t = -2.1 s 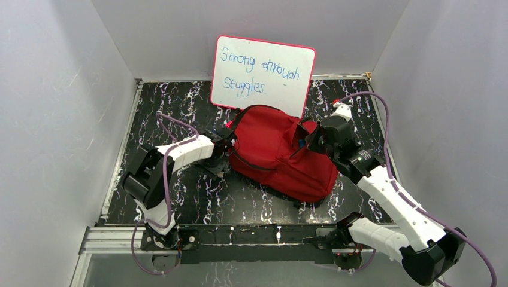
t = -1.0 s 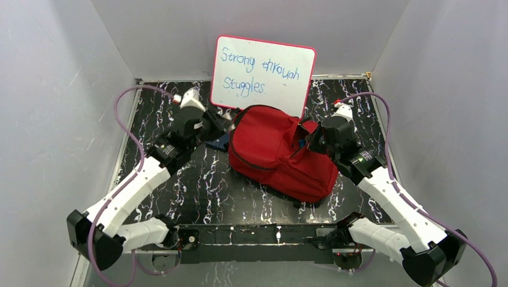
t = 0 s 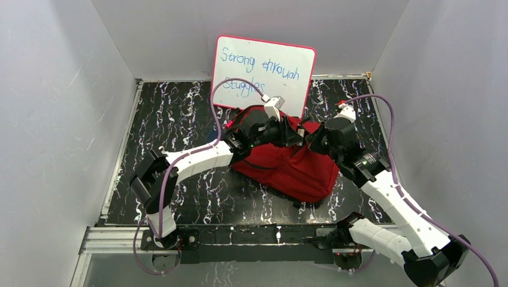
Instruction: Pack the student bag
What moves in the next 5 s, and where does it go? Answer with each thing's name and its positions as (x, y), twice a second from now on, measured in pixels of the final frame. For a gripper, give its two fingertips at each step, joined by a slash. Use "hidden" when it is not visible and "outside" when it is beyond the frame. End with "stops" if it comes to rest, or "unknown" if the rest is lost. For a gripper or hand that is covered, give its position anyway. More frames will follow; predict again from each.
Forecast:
small pale eraser: (301, 134) hidden (298, 147) stops
pink and black highlighter: (233, 119) (233, 119) (233, 119) (233, 119) (233, 119) (233, 119) (233, 119) (232, 119) (231, 118) (227, 120) (219, 113)
robot's left gripper: (300, 138)/(303, 138) (300, 149)/(307, 150) (269, 125)/(284, 128) (219, 125)/(237, 124) (202, 125)/(218, 117) (209, 125)/(223, 118) (219, 116)/(233, 117) (226, 118)/(237, 123) (226, 119)/(234, 122) (223, 123)/(229, 125) (216, 117)/(222, 118)

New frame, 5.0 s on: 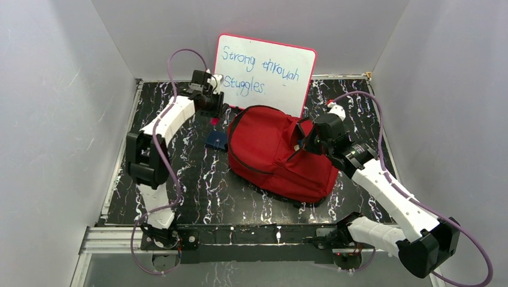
pink and black highlighter: (218, 113) (247, 126) (271, 137) (286, 144) (294, 145) (298, 146) hidden hidden hidden hidden hidden
robot's left gripper: (216, 117)/(222, 118) (238, 128)/(244, 130) (267, 143)/(272, 145) (283, 144)/(287, 146) (292, 145)/(297, 146) (301, 147)/(306, 148) (295, 143)/(306, 145) (248, 115)/(259, 115) (225, 120)/(240, 121) (191, 122)/(205, 116) (214, 124)/(226, 122)

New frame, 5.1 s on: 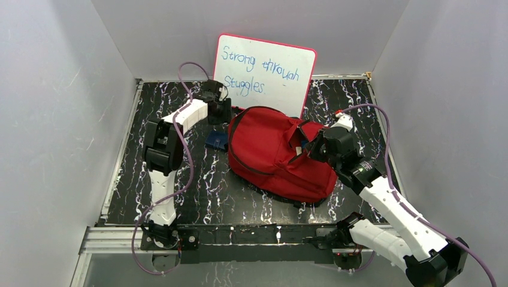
red backpack: (281, 155) (281, 155) (281, 155) (281, 155) (281, 155) (281, 155) (281, 154) (282, 136) (280, 119) (287, 115) (317, 125)
dark blue wallet: (218, 140) (217, 144) (209, 171) (204, 195) (203, 201) stops
robot's left gripper: (219, 124)/(229, 123) (218, 135)/(227, 136) (210, 157)/(220, 158) (196, 189)/(207, 186) (205, 150)/(219, 146) (220, 132)/(239, 131) (237, 132)/(244, 132) (252, 114)/(253, 114) (261, 69)/(262, 69) (255, 63)/(256, 63) (301, 77)/(303, 77)
robot's right gripper: (308, 145)/(308, 145) (308, 145)/(308, 145) (307, 145)/(307, 145) (303, 146)/(303, 146) (303, 145)/(303, 145) (303, 146)/(303, 146) (302, 142)/(302, 142) (311, 123)/(311, 123) (311, 104)/(311, 104) (311, 92)/(311, 92) (357, 95)/(357, 95)

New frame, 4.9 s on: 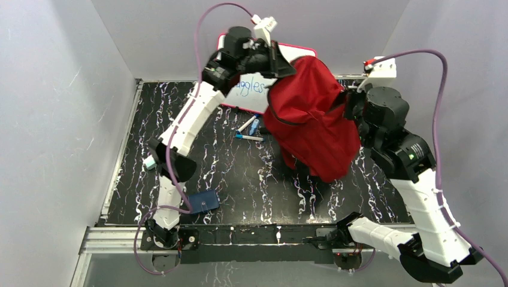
red backpack: (313, 119) (342, 164) (328, 162) (318, 161) (317, 163) stops
white marker with blue cap: (248, 122) hidden (248, 122) (248, 122) (248, 122) (248, 122) (248, 122) (248, 122) (248, 121) (255, 116) (281, 143)
robot's left gripper: (296, 71)/(297, 71) (316, 125)/(317, 125) (285, 127)/(287, 127) (276, 126)/(278, 126) (240, 113)/(252, 112) (240, 114)/(247, 117) (239, 119)/(246, 122) (241, 123)/(248, 126) (243, 126)/(246, 127) (251, 116)/(254, 117) (277, 142)/(279, 143)
robot's right gripper: (352, 92)/(352, 92) (364, 136)/(364, 136) (351, 131)/(351, 131) (332, 126)/(332, 126) (332, 150)/(332, 150) (331, 156)/(331, 156) (330, 159)/(330, 159) (330, 160)/(330, 160) (329, 160)/(329, 160) (334, 159)/(334, 159) (336, 157)/(336, 157)

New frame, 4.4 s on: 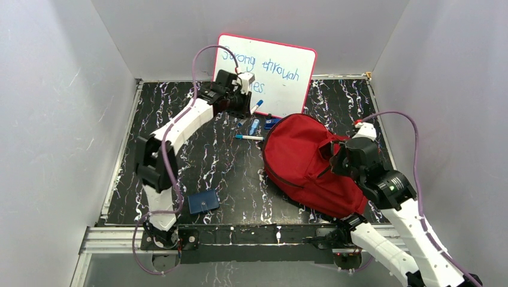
white marker with blue cap: (251, 113) (278, 139) (302, 161) (316, 160) (330, 160) (335, 162) stops
robot's left gripper: (248, 116)/(251, 117) (271, 136)/(274, 138) (298, 164)/(300, 166) (316, 160)/(318, 161) (329, 157)/(331, 158) (337, 169)/(339, 169) (326, 157)/(335, 160) (270, 124)/(280, 126) (248, 126)/(261, 129) stops

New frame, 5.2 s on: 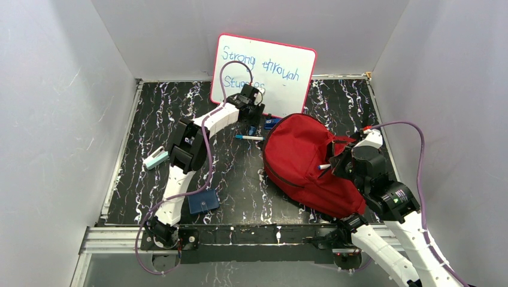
light blue correction tape: (253, 127) (251, 128) (258, 123) (291, 142) (311, 155) (321, 158) hidden hidden hidden hidden hidden
robot's left gripper: (249, 123)/(257, 125) (250, 124)/(255, 126) (258, 117)/(262, 119) (293, 138)/(296, 139) (313, 155)/(317, 156) (324, 156)/(327, 156) (331, 160)/(335, 160) (327, 163)/(335, 165) (318, 145)/(328, 148) (270, 130)/(283, 133) (247, 132)/(258, 141)

